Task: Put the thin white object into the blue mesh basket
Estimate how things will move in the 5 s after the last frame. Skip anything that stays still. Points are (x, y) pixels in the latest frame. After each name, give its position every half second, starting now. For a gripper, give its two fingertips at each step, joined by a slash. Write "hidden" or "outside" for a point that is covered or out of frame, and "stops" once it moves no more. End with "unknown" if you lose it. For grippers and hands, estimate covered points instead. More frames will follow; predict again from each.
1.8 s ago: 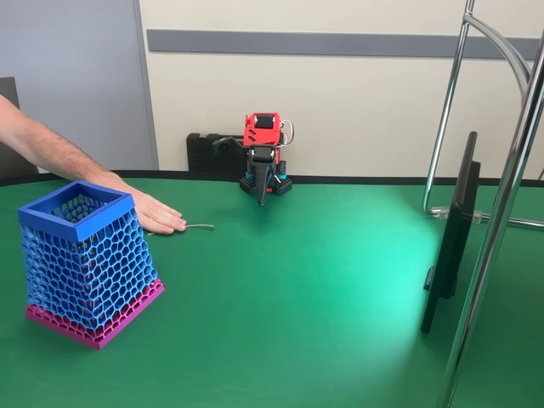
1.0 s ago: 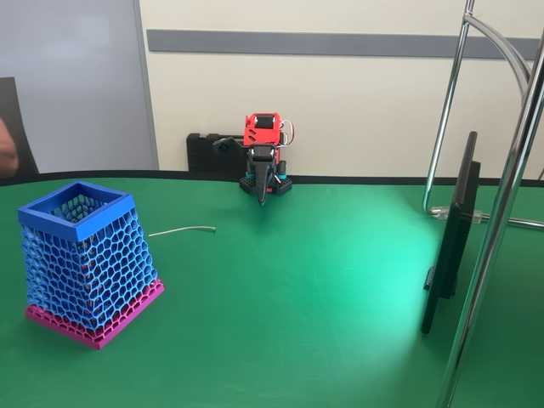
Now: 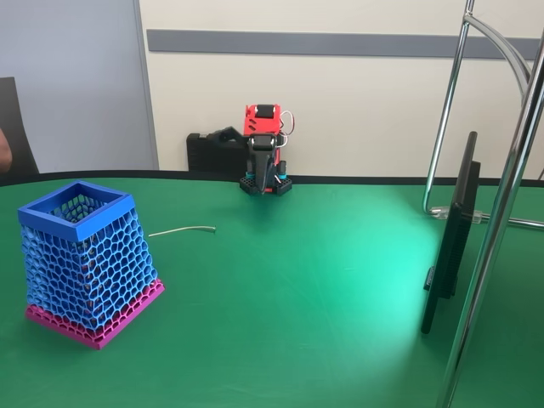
gripper: (261, 195)/(261, 195) (262, 166)/(262, 166) (245, 162)/(245, 162) (222, 171)/(222, 171) (203, 193)/(203, 193) (206, 207)/(205, 209) (211, 216)/(209, 219) (211, 218)/(209, 221) (209, 224)/(207, 228) (211, 227)/(209, 231) (213, 230)/(211, 233)

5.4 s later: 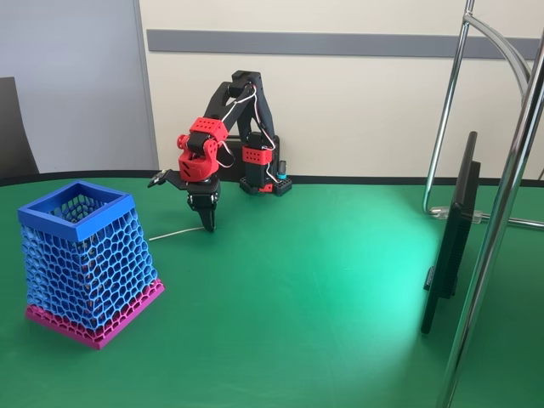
thin white wick: (183, 232) (175, 224) (167, 181) (116, 109) (92, 109) (68, 110) (49, 107) hidden hidden hidden hidden
gripper: (211, 231)/(211, 232) (208, 226)/(208, 227) (201, 195)/(201, 194) (149, 132)/(149, 130) (90, 150)/(89, 148) (71, 168)/(70, 165) (63, 154)/(59, 125) (77, 172)/(54, 138) (125, 186)/(98, 160) (186, 170)/(176, 159) (241, 172)/(241, 172)

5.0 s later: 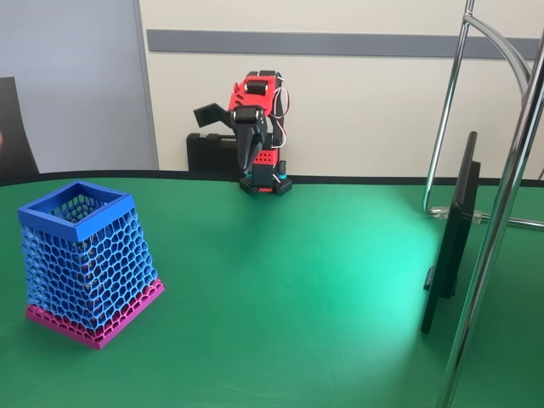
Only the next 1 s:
gripper: (241, 172)/(241, 172) (255, 195)/(255, 195) (258, 203)/(258, 203)

